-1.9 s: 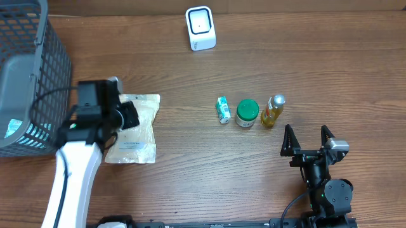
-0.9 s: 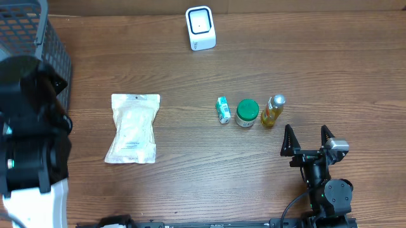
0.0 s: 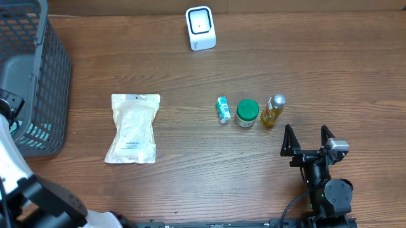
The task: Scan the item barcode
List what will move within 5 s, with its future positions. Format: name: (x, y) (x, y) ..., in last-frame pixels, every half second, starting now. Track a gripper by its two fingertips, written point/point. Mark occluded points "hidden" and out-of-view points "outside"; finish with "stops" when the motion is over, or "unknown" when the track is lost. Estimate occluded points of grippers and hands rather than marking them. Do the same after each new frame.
teal snack packet: (27, 133) (28, 132) (29, 131) (29, 131) (29, 131) (29, 131) (28, 128) (27, 124) stops
robot's left gripper: (6, 124)/(14, 109) (27, 132)/(32, 124) (31, 135)/(37, 124) (29, 134)/(36, 122) (28, 131)/(35, 119) (34, 130)/(36, 127) (31, 123)/(31, 123) (27, 116)/(27, 115) (26, 129)/(38, 108) (30, 135)/(44, 110) (35, 129)/(40, 120)

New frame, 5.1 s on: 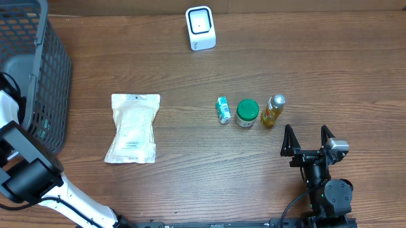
teal snack packet: (29, 124) (10, 95) (13, 60) (84, 32) (154, 47) (178, 80) (186, 113) (187, 121) stops
robot's left gripper: (36, 129)/(41, 121) (7, 99)/(10, 92) (18, 64)/(20, 59) (90, 41)/(93, 38) (163, 52)/(167, 51) (174, 90)/(178, 90) (183, 118)/(186, 118) (179, 124)/(192, 124) (175, 116)/(196, 115) (177, 107)/(189, 106) (182, 122)/(191, 122)

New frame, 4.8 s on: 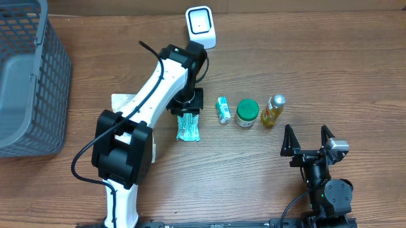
robot's left gripper: (182, 116)/(192, 116) (181, 127)/(189, 127) (181, 133)/(189, 133) (185, 117)/(185, 117) (184, 122)/(184, 122) (183, 123)/(183, 123) (179, 137)/(179, 137) (181, 127)/(182, 127) (186, 132)/(186, 132) (185, 134)/(188, 134) (178, 141)/(182, 140)

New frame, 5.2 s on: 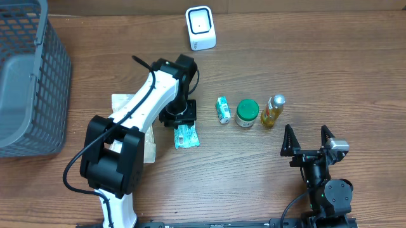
robot's left gripper: (178, 128)/(188, 127) (180, 139)/(182, 139) (179, 141)/(183, 141) (173, 141)/(184, 141) (130, 105)/(162, 97) (118, 105)/(151, 94) stops
robot's right gripper: (288, 127)/(321, 126) (288, 127)/(321, 126) (288, 127)/(321, 126) (288, 127)/(321, 126) (288, 127)/(321, 126) (288, 127)/(321, 126) (288, 127)/(321, 126) (288, 127)/(321, 126) (285, 128)/(317, 126) (298, 126)/(334, 122) (334, 124)/(383, 116)

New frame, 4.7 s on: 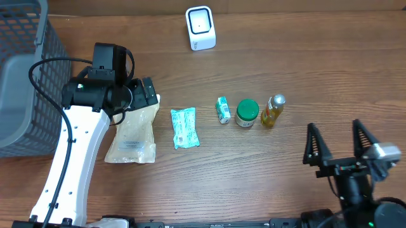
robot's right gripper: (312, 125)/(353, 120) (343, 127)/(395, 116) (322, 137)/(368, 129) (308, 160)/(349, 155) (306, 168)/(346, 164) (306, 168)/(346, 164) (306, 168)/(346, 164) (309, 156)/(350, 151) (309, 142)/(331, 137) (284, 87)/(316, 92) (278, 82)/(314, 89)

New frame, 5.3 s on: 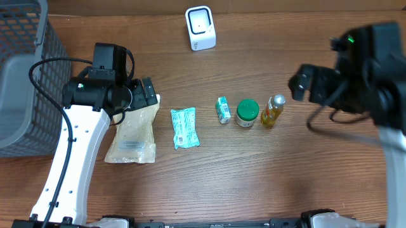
robot's right gripper: (294, 87)/(333, 94) (369, 143)/outside (343, 119)/(388, 130) (282, 97)/(318, 103) (271, 86)/(305, 91) (267, 87)/(298, 91) (265, 100)/(294, 104) (267, 104)/(289, 107) (267, 103)/(288, 106) (264, 104)/(285, 108) (267, 105)/(281, 108)

